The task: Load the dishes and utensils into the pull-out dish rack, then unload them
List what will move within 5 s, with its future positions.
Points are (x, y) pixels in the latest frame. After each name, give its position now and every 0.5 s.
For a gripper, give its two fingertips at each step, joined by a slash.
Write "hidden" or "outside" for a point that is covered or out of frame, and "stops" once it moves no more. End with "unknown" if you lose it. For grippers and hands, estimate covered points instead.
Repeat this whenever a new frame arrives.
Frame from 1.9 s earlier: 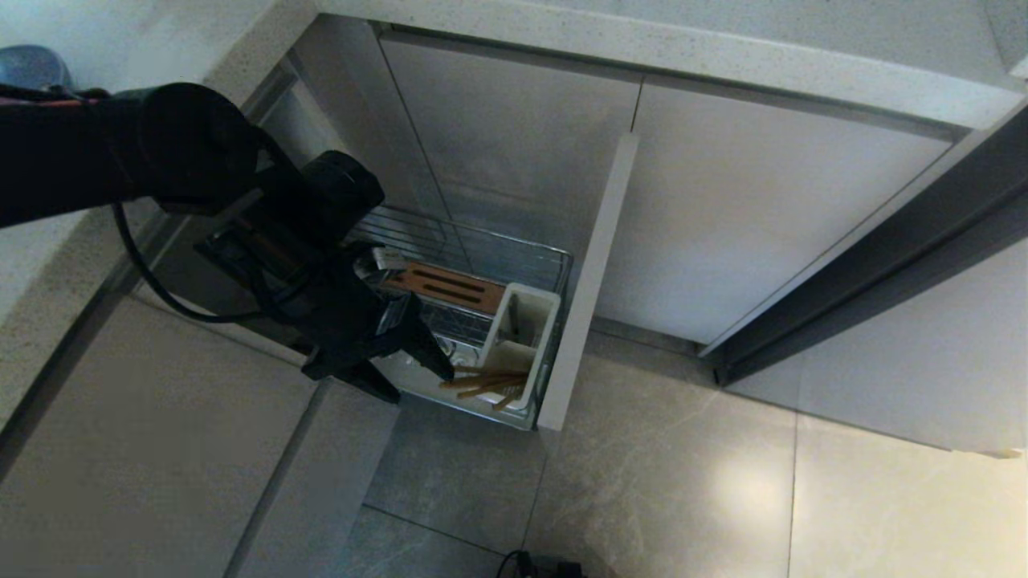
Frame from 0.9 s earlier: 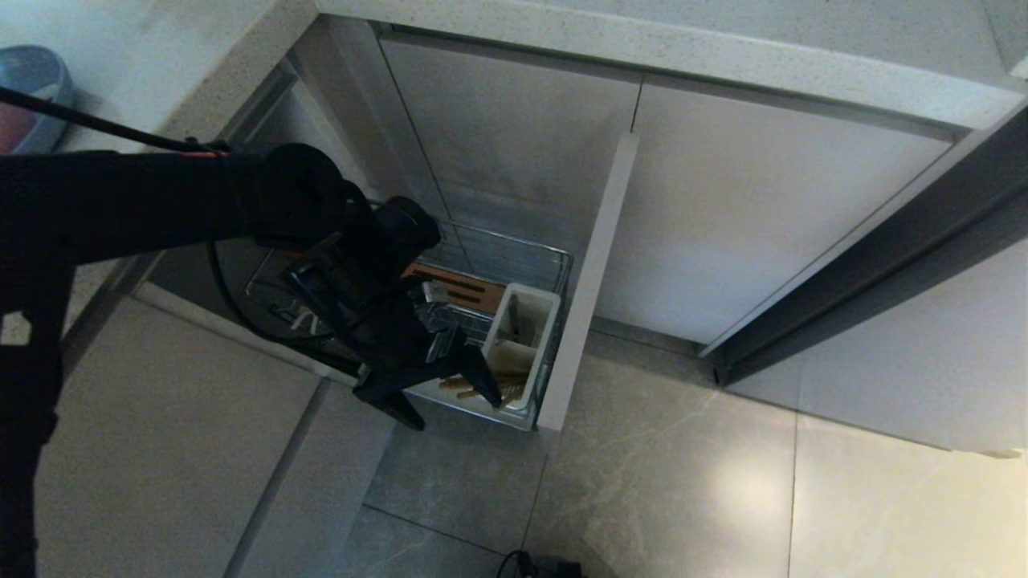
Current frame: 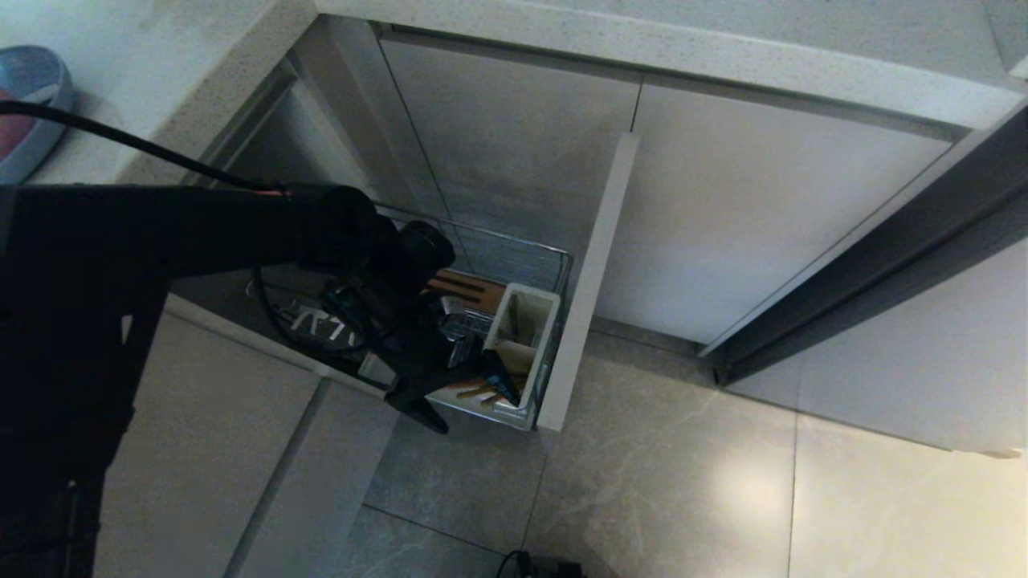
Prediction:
robot's left gripper: (446, 428)/(517, 404) (449, 430)/(520, 405) (441, 423)/(511, 394) (424, 408)/(493, 375) (428, 407)/(496, 373) (440, 414)/(507, 381) (454, 424)/(519, 385) (457, 432)/(522, 389) (460, 437)/(524, 390) (452, 430)/(514, 382) (447, 427)/(507, 377)

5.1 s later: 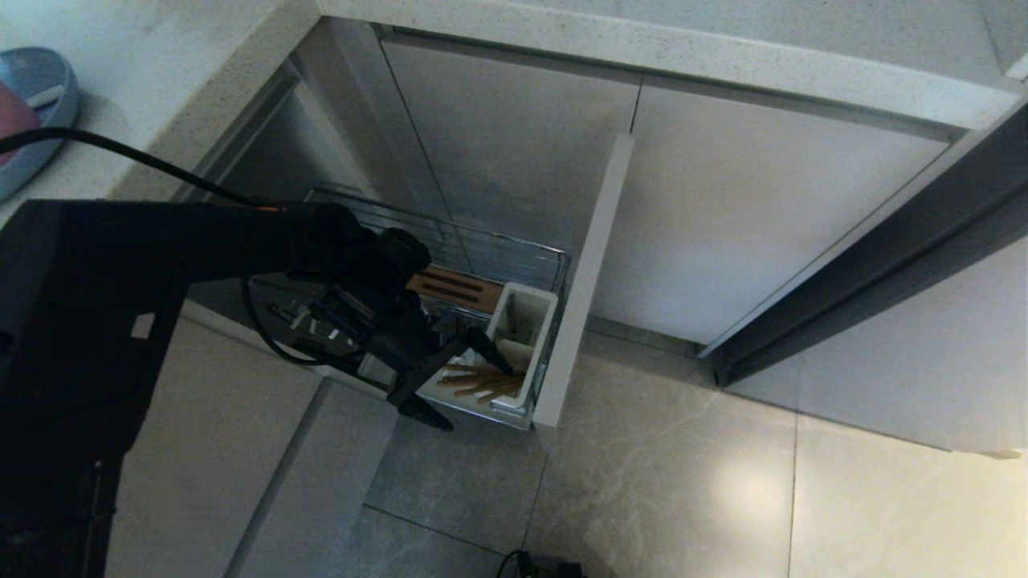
bundle of wooden chopsticks: (480, 382) (480, 382) (479, 385) (476, 385) (467, 373) (460, 356) (452, 345) (437, 332) (408, 317) (383, 303) (361, 289)
wooden chopstick: (483, 372) (483, 372) (481, 378) (478, 379) (472, 368) (466, 354) (463, 343) (463, 334) (472, 326) (479, 324) (480, 324)
wooden chopstick: (480, 382) (480, 382) (479, 385) (476, 385) (467, 373) (460, 356) (452, 345) (437, 332) (410, 315) (385, 300) (363, 286)
robot's left gripper: (448, 427)/(508, 376) (457, 421)/(500, 384) (476, 408)/(482, 404) (476, 409)/(482, 405) (463, 390)/(469, 385) (455, 370)/(460, 365) (447, 356)/(452, 351) (425, 343)/(431, 337) (398, 329)/(404, 323) (371, 318)/(377, 312) (356, 310)/(363, 303)

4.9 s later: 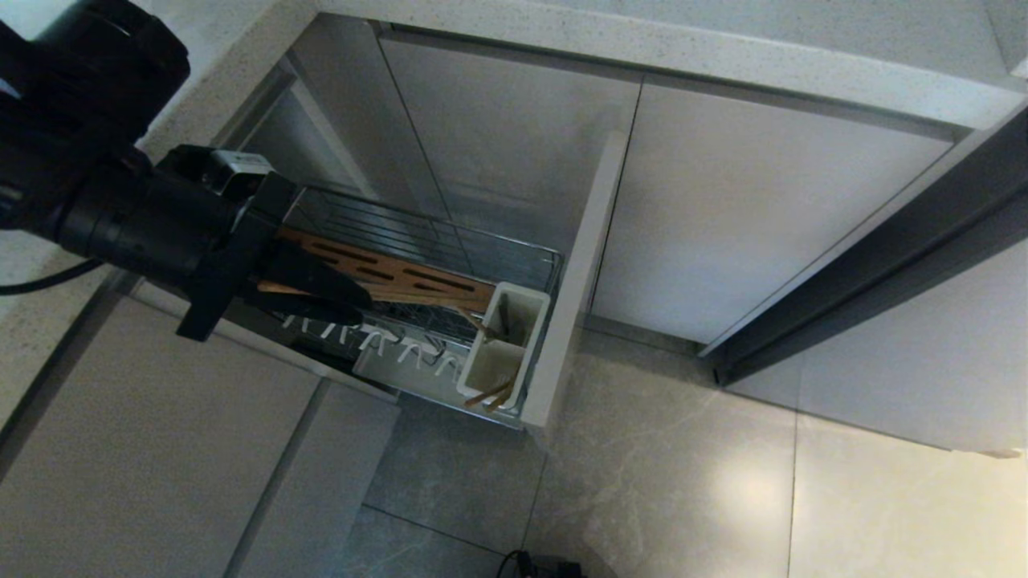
bundle of wooden chopsticks: (369, 295) (334, 272) (244, 230) hidden hidden hidden hidden hidden hidden hidden hidden
wooden chopstick: (371, 292) (336, 267) (249, 220) hidden hidden hidden hidden (365, 328) hidden hidden hidden
robot's left gripper: (360, 313)/(366, 306) (328, 294)/(335, 287) (243, 258)/(248, 248) (43, 205)/(40, 190) outside outside outside outside outside outside outside

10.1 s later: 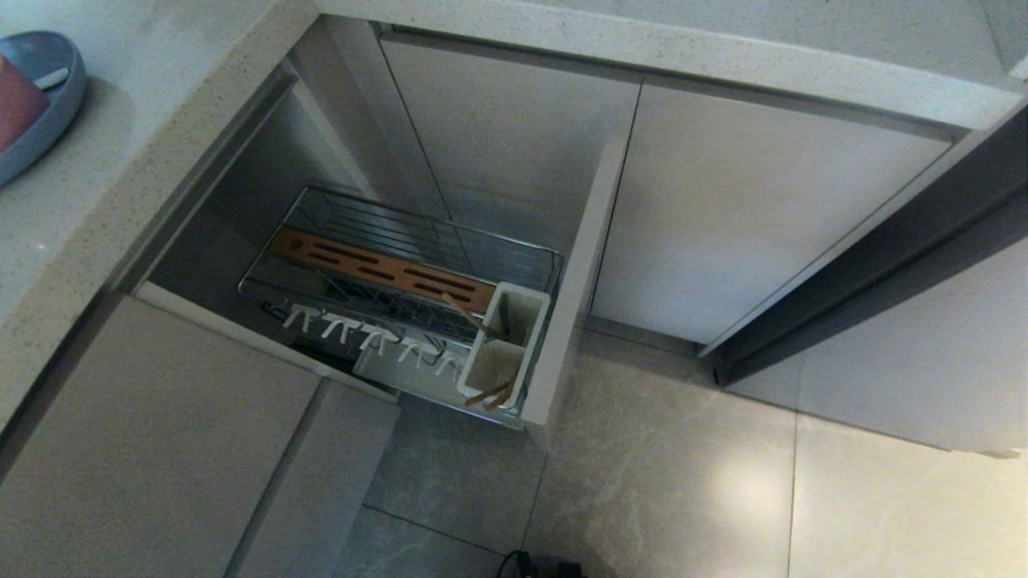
robot's left gripper: outside (68, 264)/(70, 262) (230, 328)/(232, 327) (351, 317)/(353, 316) (397, 306)/(399, 304) (411, 307)/(412, 306) (415, 317)/(454, 292) (422, 319)/(478, 281) (435, 324)/(495, 282) (424, 319)/(488, 280) (432, 319)/(498, 284)

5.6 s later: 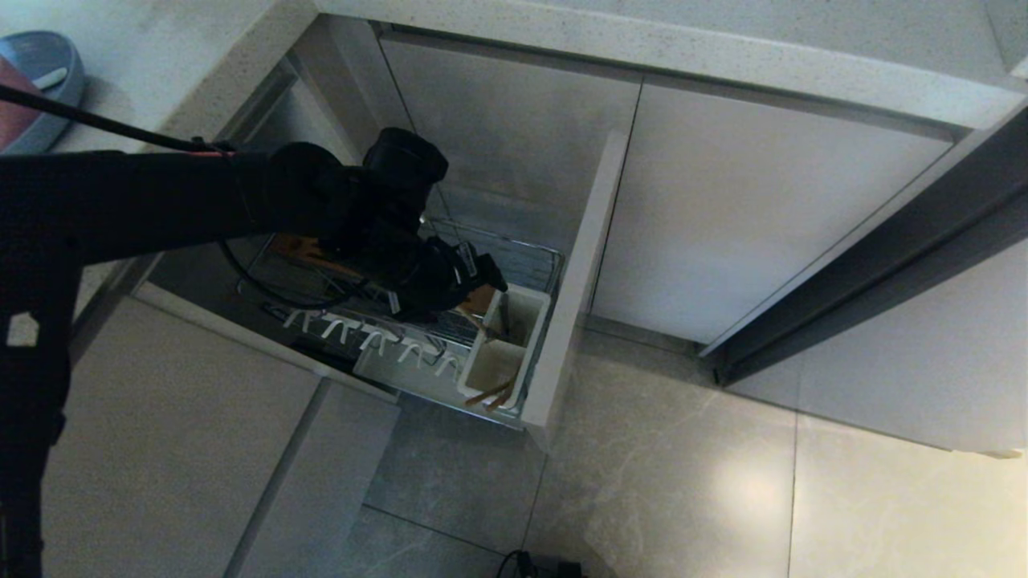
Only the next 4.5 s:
robot's left gripper: (437, 316)/(506, 287) (442, 311)/(514, 285) (431, 305)/(505, 278) (428, 295)/(506, 264) (448, 313)/(523, 279) (448, 308)/(519, 275) (442, 306)/(512, 273) (459, 296)/(491, 281) (467, 288)/(482, 282) (450, 261)/(466, 254)

